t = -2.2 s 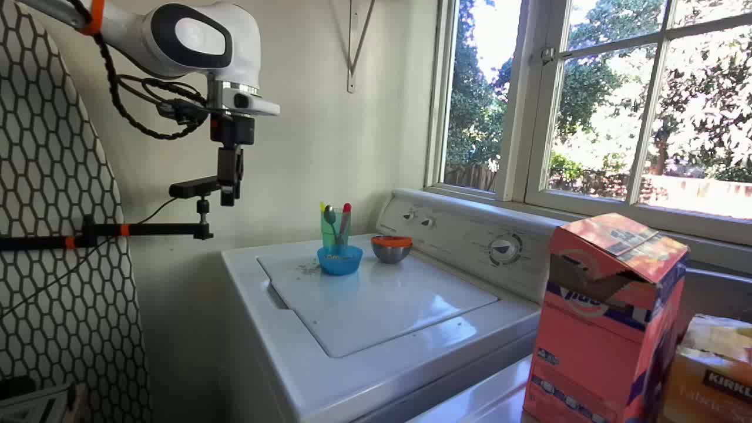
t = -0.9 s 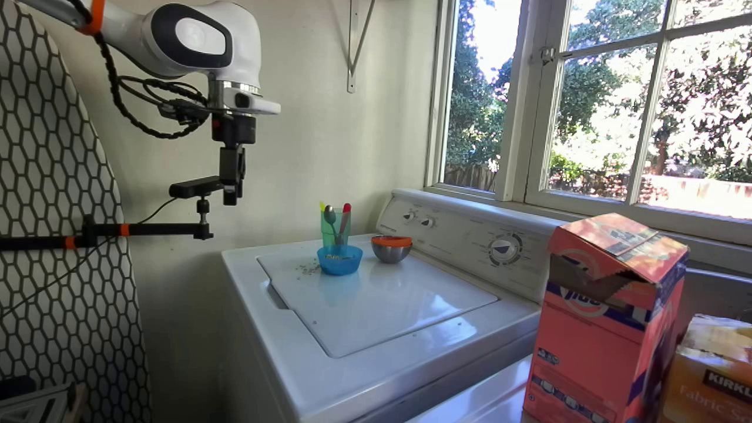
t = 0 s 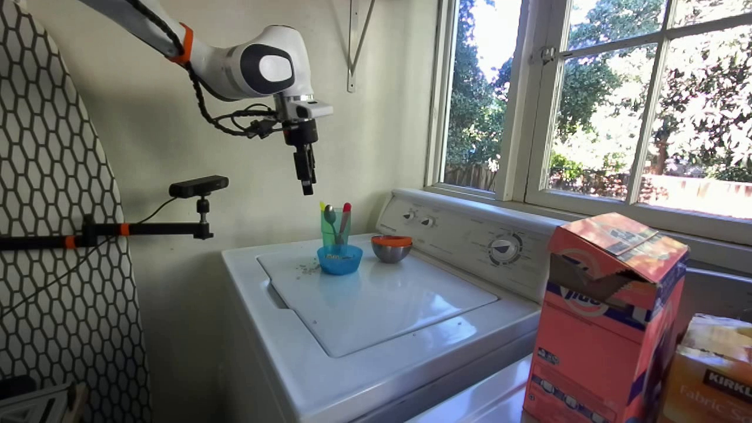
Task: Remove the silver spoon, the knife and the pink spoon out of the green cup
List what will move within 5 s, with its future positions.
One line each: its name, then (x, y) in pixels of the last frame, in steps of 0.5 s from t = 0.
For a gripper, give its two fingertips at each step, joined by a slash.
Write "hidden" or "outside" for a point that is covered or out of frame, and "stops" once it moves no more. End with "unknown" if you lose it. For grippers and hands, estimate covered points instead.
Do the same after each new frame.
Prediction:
gripper: (309, 196)/(311, 185) (323, 194)/(325, 183) (320, 209)/(324, 199) (329, 207)/(333, 197) (336, 203)/(339, 194) (337, 210)/(338, 208) (338, 205)/(341, 200) (332, 204)/(334, 201) (328, 203)/(333, 199) (314, 203)/(330, 202) (315, 205)/(331, 204)

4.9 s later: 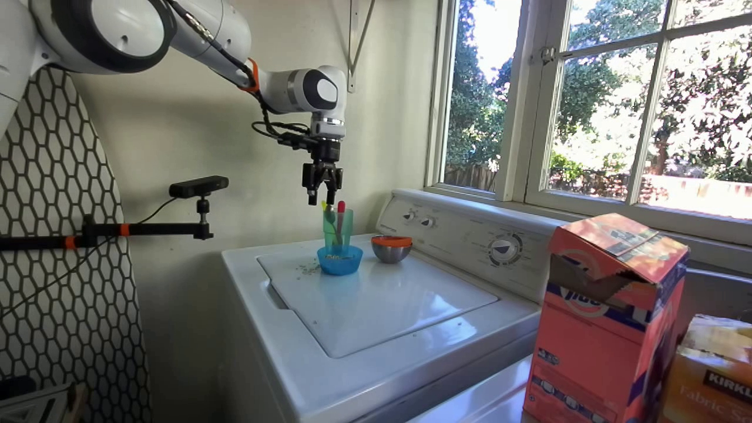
silver spoon: (335, 229) (336, 229) (335, 229) (335, 229) (335, 229) (337, 230) (337, 227) (337, 214) (344, 194) (369, 203) (393, 215)
gripper: (314, 206)/(330, 205) (318, 204)/(333, 203) (320, 198)/(336, 197) (322, 209)/(334, 208) (328, 213)/(331, 213) (328, 213)/(330, 212) (329, 210)/(330, 210) (331, 200)/(332, 200) (329, 166)/(330, 166) (356, 152)/(357, 152) (378, 199)/(379, 198)

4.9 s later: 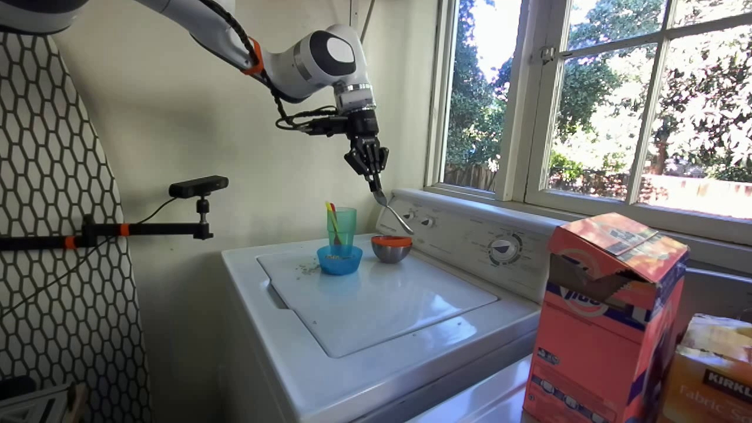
silver spoon: (391, 211) (402, 241) (414, 270) (424, 297) (418, 298) stops
gripper: (377, 192)/(378, 192) (387, 228)/(389, 227) (384, 271)/(385, 270) (393, 282)/(394, 281) (382, 284)/(391, 283) (373, 239)/(403, 233) (343, 170)/(373, 159) (302, 178)/(324, 167) (299, 207)/(316, 197) (307, 205)/(323, 196) (313, 211)/(327, 205)

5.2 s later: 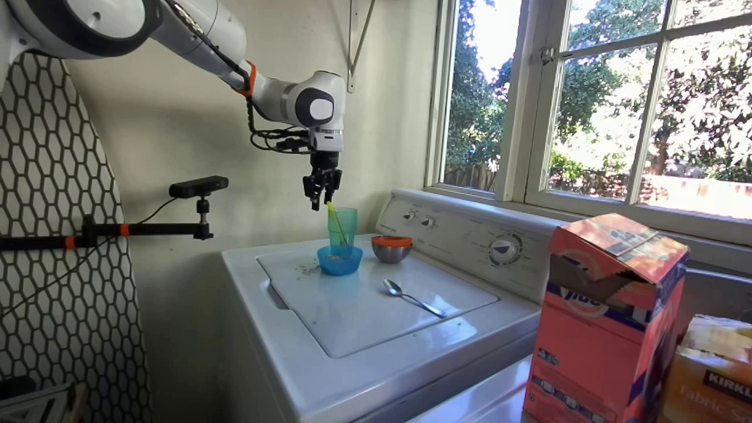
yellow-green plastic knife: (337, 228) (338, 228) (338, 228) (339, 224) (344, 202) (349, 181) (364, 180) (395, 208) (427, 237) (419, 265) (412, 292)
gripper: (316, 211)/(327, 206) (320, 209)/(330, 204) (320, 210)/(339, 203) (325, 213)/(333, 210) (329, 207)/(332, 207) (338, 181)/(340, 180) (357, 140)/(360, 138) (374, 186)/(375, 184) (403, 223)/(404, 222) (401, 258)/(402, 256) (386, 278)/(390, 275)

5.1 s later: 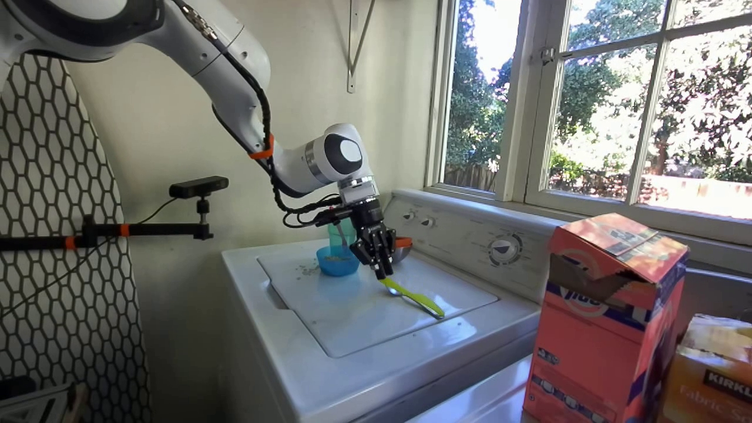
yellow-green plastic knife: (411, 296) (408, 302) (405, 309) stops
gripper: (383, 279)/(389, 276) (369, 266)/(389, 255) (341, 217)/(366, 209) (306, 180)/(334, 174) (303, 181)/(333, 177) (302, 192)/(332, 190) (305, 201)/(330, 199) (308, 206)/(332, 204) (307, 202)/(337, 199) (306, 203)/(337, 203) (309, 210)/(335, 211)

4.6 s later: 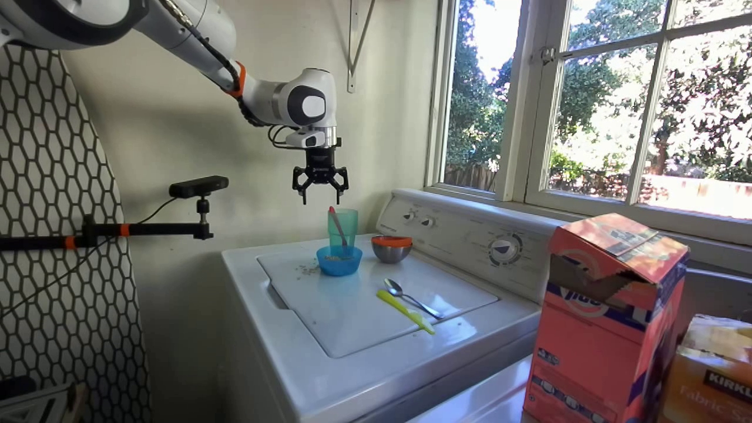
pink spoon: (341, 231) (341, 231) (341, 231) (341, 231) (341, 231) (340, 230) (336, 229) (331, 229) (327, 229) (327, 226) (327, 223)
green cup: (342, 233) (342, 233) (342, 233) (342, 233) (342, 233) (344, 233) (339, 233) (333, 233) (330, 233) (327, 233) (323, 234)
gripper: (306, 205)/(337, 204) (310, 210)/(335, 210) (318, 209)/(338, 208) (326, 211)/(338, 211) (329, 211)/(339, 210) (331, 209)/(335, 209) (329, 208)/(333, 207) (323, 208)/(327, 208) (320, 207)/(324, 206) stops

